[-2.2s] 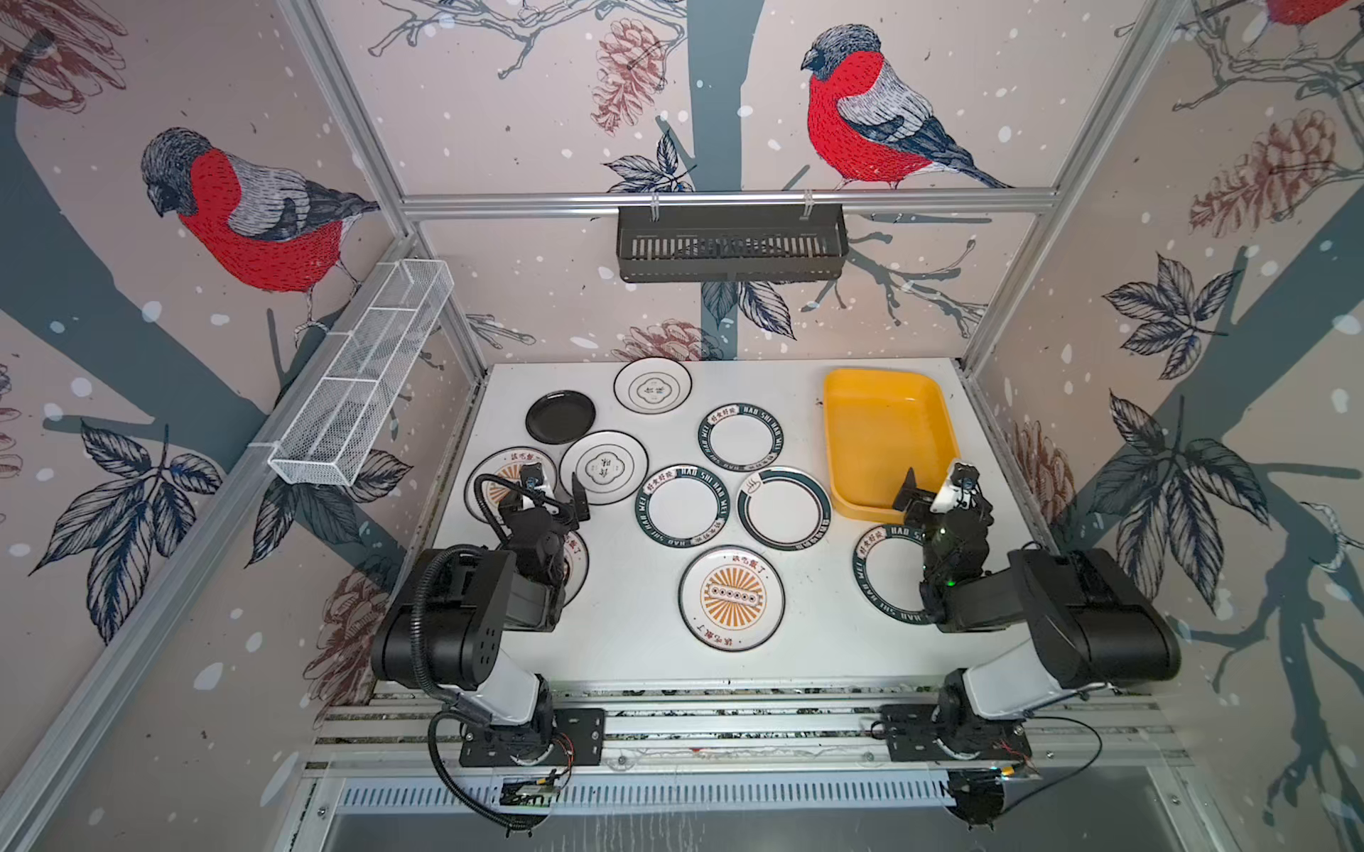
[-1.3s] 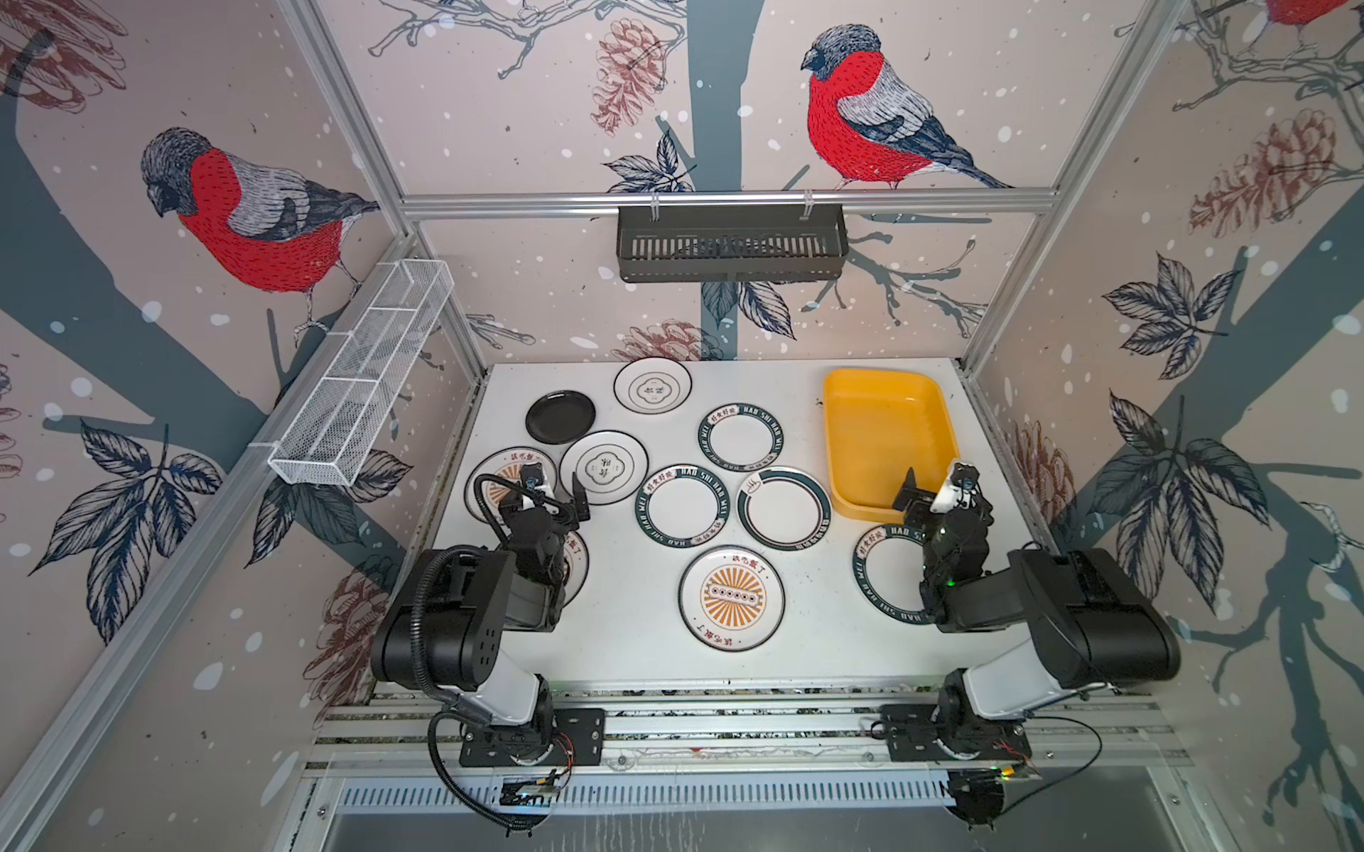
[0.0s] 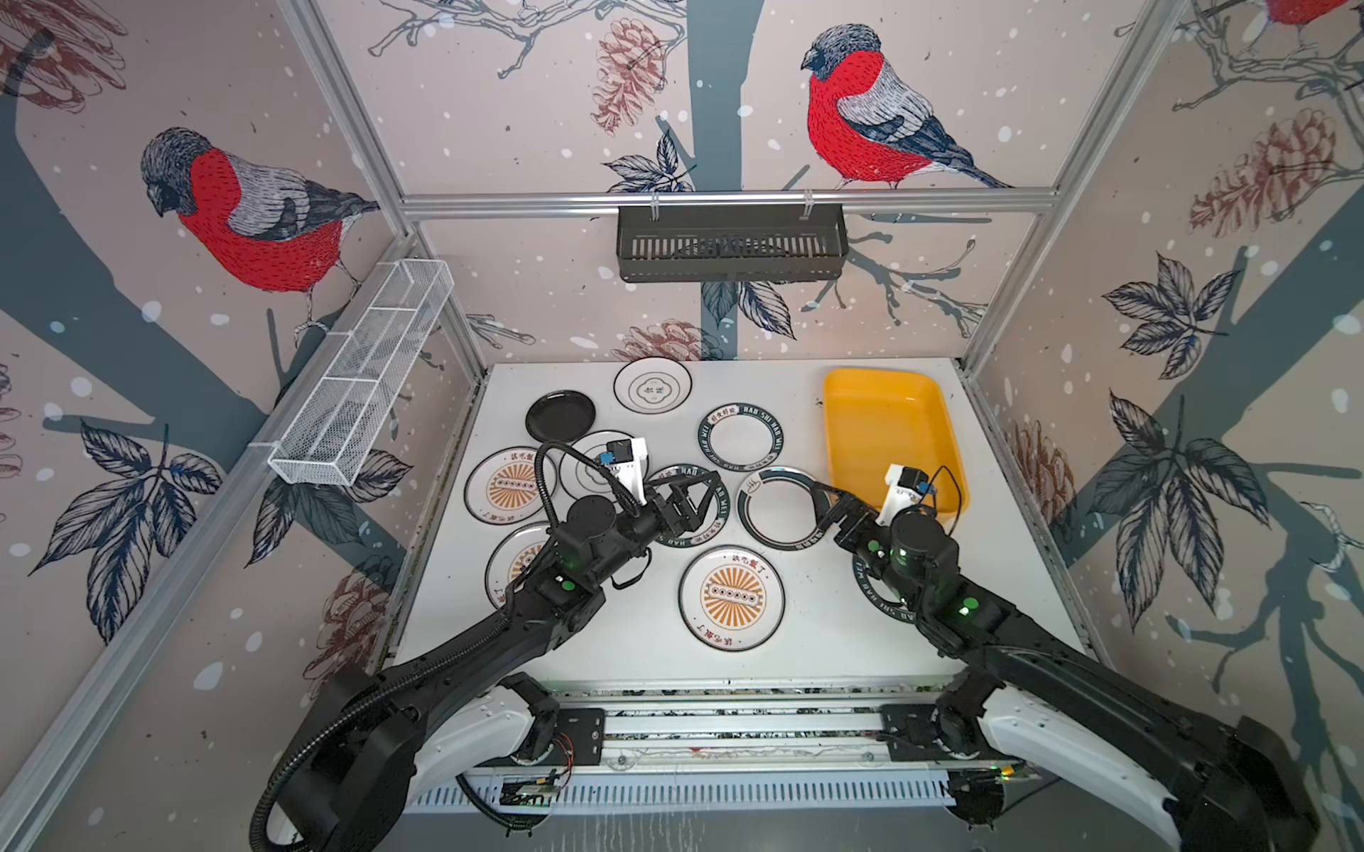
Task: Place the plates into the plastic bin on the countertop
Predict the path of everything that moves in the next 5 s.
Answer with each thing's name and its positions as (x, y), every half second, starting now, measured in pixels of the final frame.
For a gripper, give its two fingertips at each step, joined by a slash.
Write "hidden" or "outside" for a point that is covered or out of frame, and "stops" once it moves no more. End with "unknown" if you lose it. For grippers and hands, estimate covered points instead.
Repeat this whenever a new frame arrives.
robot's left gripper: (686, 476)/(717, 475) (684, 470)/(726, 473) (714, 471)/(756, 482) (738, 471)/(782, 482) (758, 483)/(797, 498) (785, 517)/(821, 531) (808, 561)/(844, 561) (829, 564)/(861, 559) (848, 571)/(871, 565) (854, 569)/(862, 567) (854, 566)/(856, 565)
robot's right gripper: (812, 486)/(841, 504) (841, 471)/(877, 500) (940, 506)/(971, 553) (947, 547)/(977, 595) (948, 554)/(977, 604) (952, 528)/(981, 573) (939, 530)/(969, 567) (937, 530)/(964, 568) (935, 522)/(964, 559) (934, 522)/(962, 560) (943, 513)/(975, 551)

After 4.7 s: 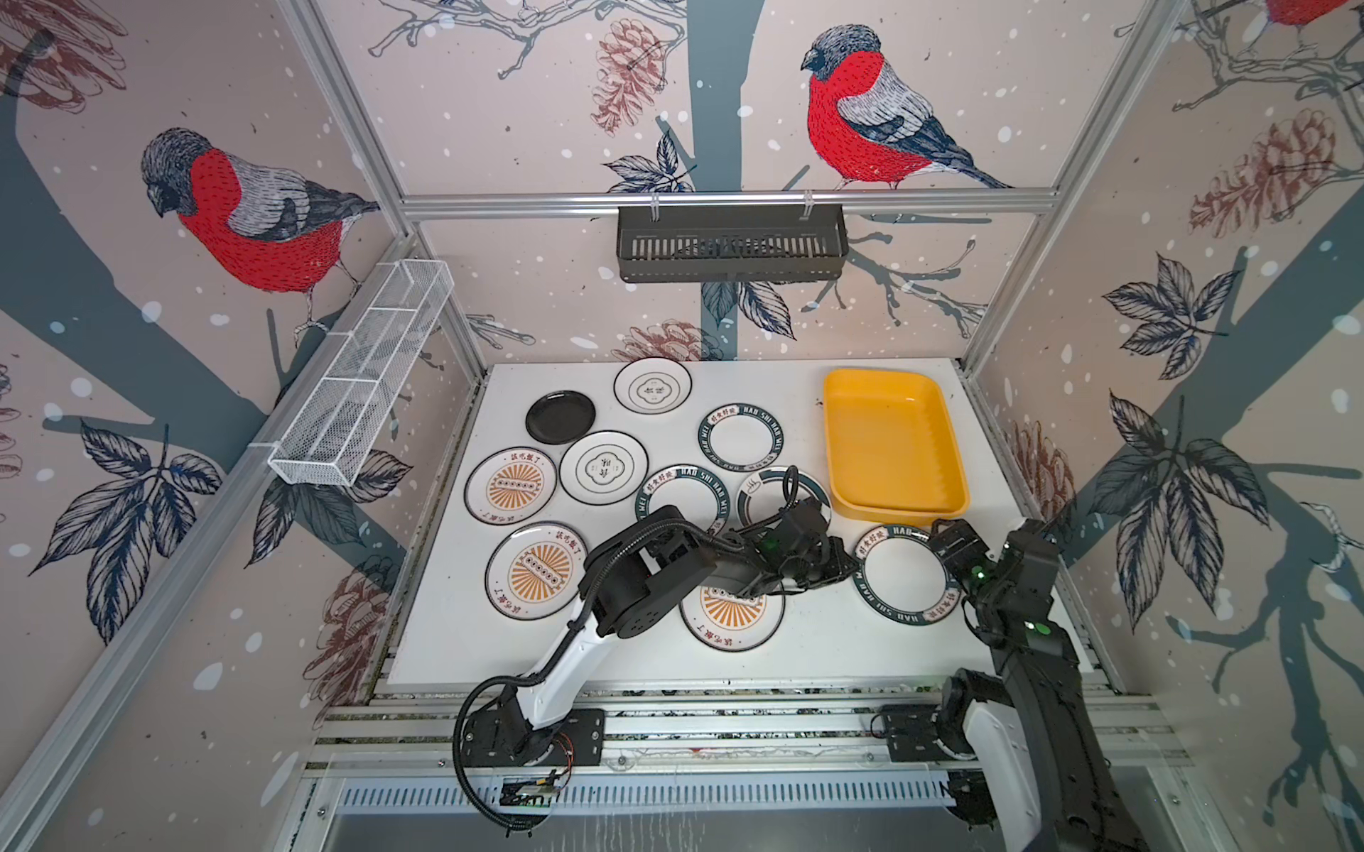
white plate with green lettered rim: (906, 573) (897, 579) (890, 577) (870, 501) (847, 456) (841, 444) (839, 447) (838, 444) (848, 443) (871, 438) (894, 442)
robot's left gripper: (855, 568)/(858, 567) (850, 566)/(852, 565) (841, 556)/(844, 556) (819, 482)/(821, 482) (794, 439)/(796, 438) (792, 437)/(794, 436) (791, 440)/(794, 439) (793, 441)/(796, 439) (759, 421)/(788, 412) (687, 401)/(727, 413) (679, 415)/(716, 430)
robot's right gripper: (938, 520)/(968, 558) (952, 492)/(986, 528) (952, 466)/(988, 495) (927, 482)/(954, 508) (877, 477)/(897, 496) (874, 468)/(889, 484) (873, 470)/(878, 476) (872, 469)/(872, 470) (877, 471)/(877, 472) (899, 462)/(900, 463) (911, 473)/(911, 474)

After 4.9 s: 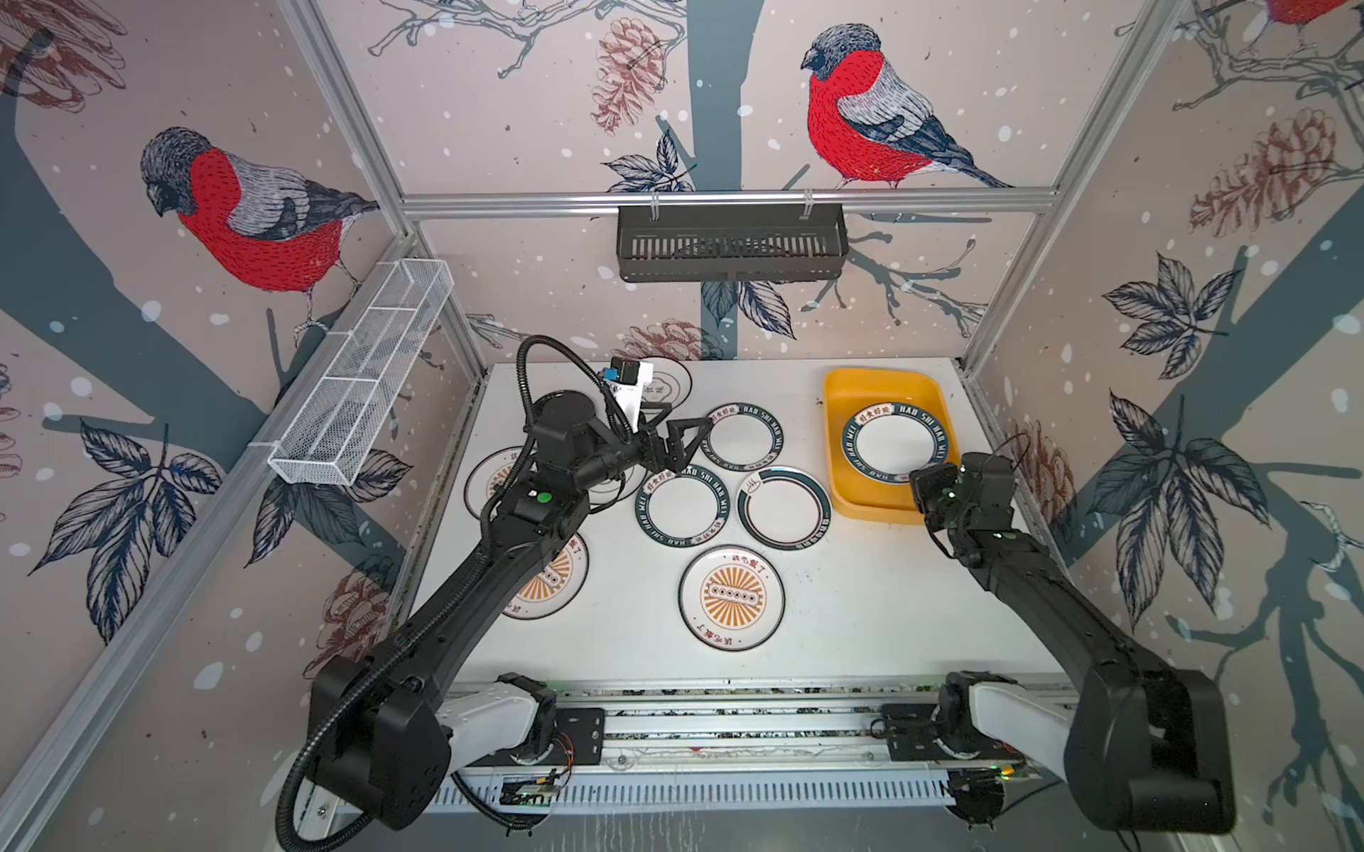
robot's left gripper: (673, 407)/(711, 423) (705, 425)/(741, 441) (790, 433)/(825, 450) (805, 442)/(840, 458) (804, 442)/(839, 457) (796, 440)/(832, 456) (778, 429)/(818, 443) (733, 430)/(777, 445) (681, 462)/(725, 474) (652, 529)/(695, 533) (653, 576)/(692, 575)
robot's right gripper: (914, 470)/(914, 472) (904, 464)/(904, 466) (898, 454)/(899, 455) (893, 450)/(893, 451) (894, 452)/(894, 456) (894, 436)/(897, 464) (903, 419)/(906, 464) (881, 402)/(892, 446) (805, 448)/(837, 478) (758, 549)/(800, 560) (756, 596)/(791, 605)

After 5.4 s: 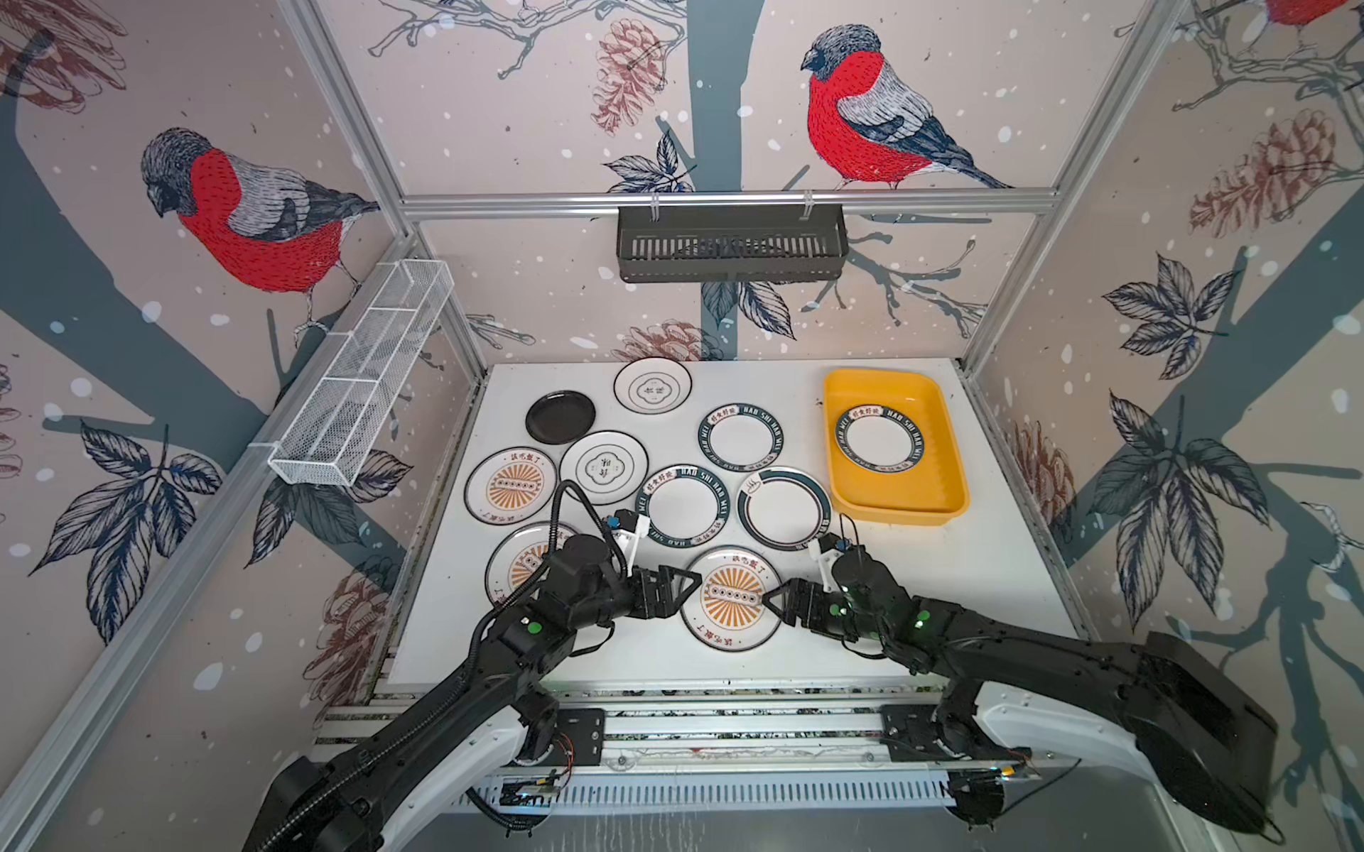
white plate with orange sunburst: (731, 599) (731, 599) (731, 599) (730, 599) (732, 597) (746, 572) (780, 495) (833, 440) (868, 421) (897, 407) (897, 413)
robot's left gripper: (665, 577)/(700, 579) (672, 578)/(705, 581) (674, 580)/(707, 584) (679, 579)/(711, 581) (680, 571)/(713, 573) (682, 531)/(721, 538) (706, 490)/(749, 504) (736, 450)/(779, 467) (762, 425)/(804, 445) (776, 415)/(816, 442) (785, 411)/(822, 441)
robot's right gripper: (761, 597)/(788, 608) (762, 595)/(782, 606) (772, 601)/(780, 606) (770, 603)/(771, 603) (773, 601)/(774, 601) (785, 584)/(786, 584) (821, 515)/(822, 516) (868, 466)/(868, 467) (910, 450)/(910, 451) (924, 441)/(925, 442) (923, 443)/(923, 444)

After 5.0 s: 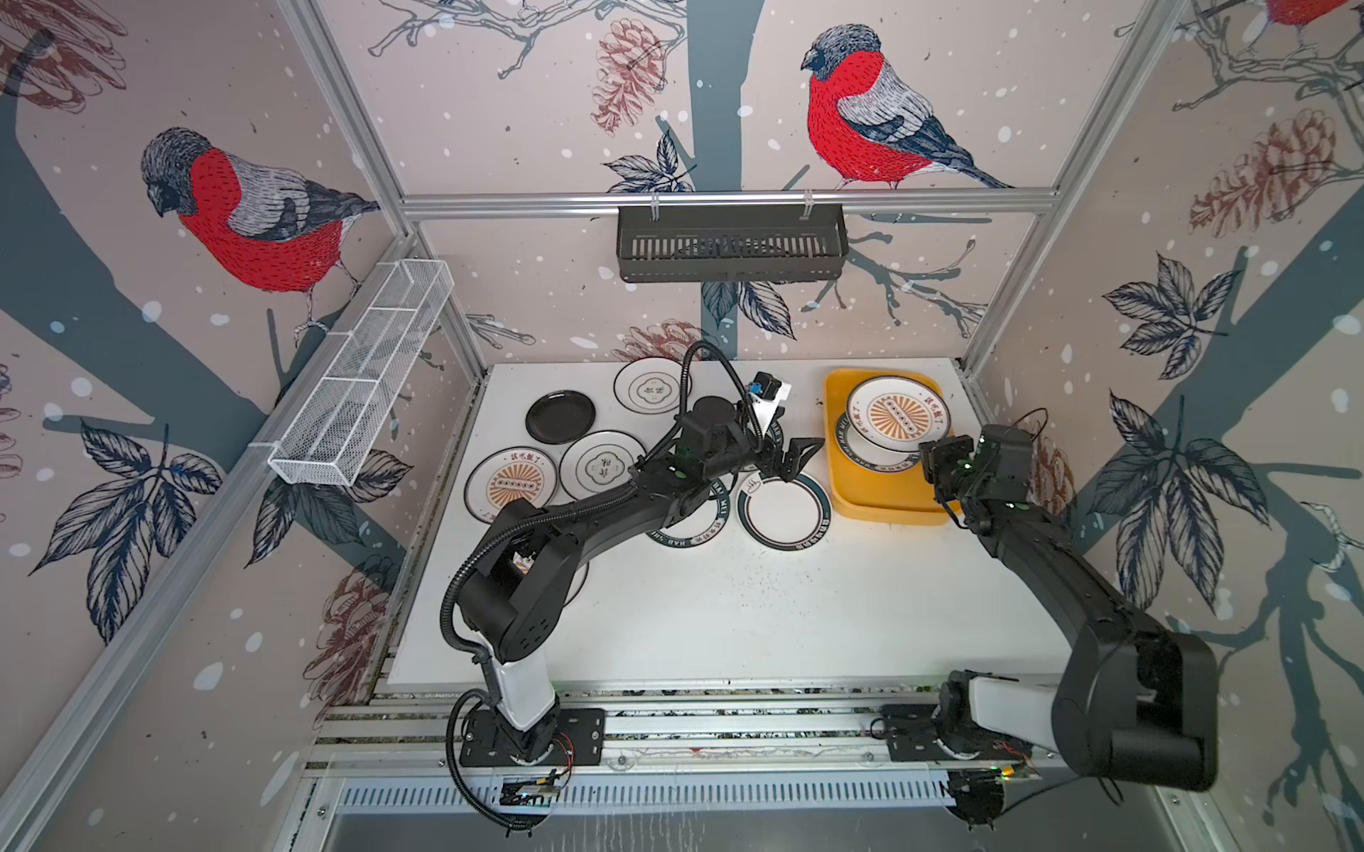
white plate with orange sunburst: (897, 413) (886, 412) (880, 413) (879, 417) (879, 419) (880, 422) (879, 426) (878, 430) stops
robot's right gripper: (923, 443)/(923, 444) (908, 439)/(908, 440) (896, 435)/(897, 436) (899, 437)/(899, 438) (900, 442)/(900, 443) (899, 444)/(899, 445) (898, 447)/(898, 448) (897, 452)/(897, 453) (899, 456)/(899, 462) (892, 449)/(893, 465) (891, 440)/(893, 468)

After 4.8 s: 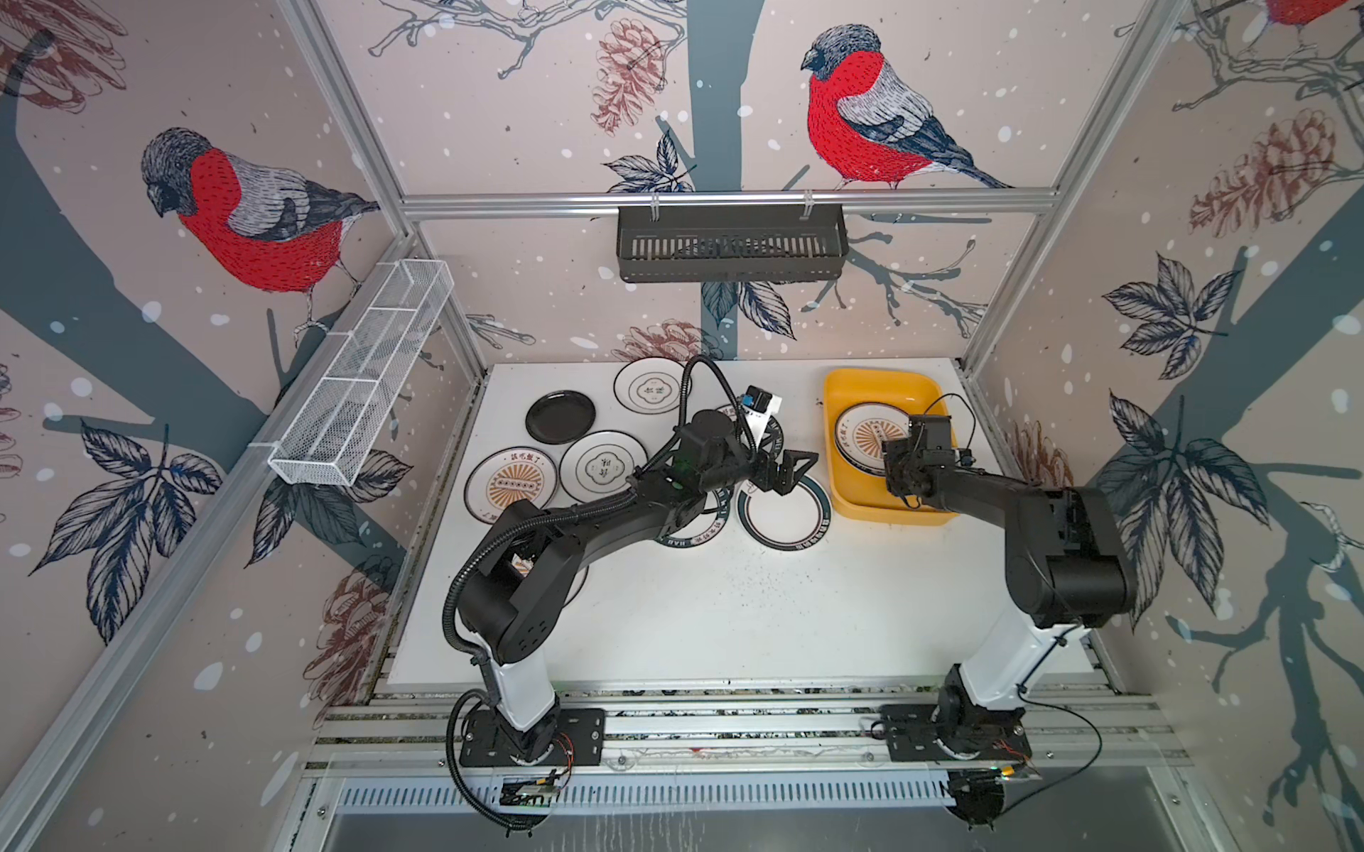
robot's left gripper: (779, 433)/(816, 457) (777, 436)/(814, 459) (775, 438)/(812, 461) (772, 439)/(809, 462) (770, 437)/(808, 460) (754, 448)/(793, 470) (733, 478)/(772, 497) stops
robot's right gripper: (891, 443)/(893, 466) (892, 439)/(895, 472) (896, 432)/(900, 469) (896, 437)/(903, 481) (884, 432)/(896, 477) (853, 411)/(877, 451) (804, 511)/(831, 548) (807, 542)/(826, 577) (815, 531)/(828, 562) (799, 525)/(807, 546) (804, 541)/(805, 544)

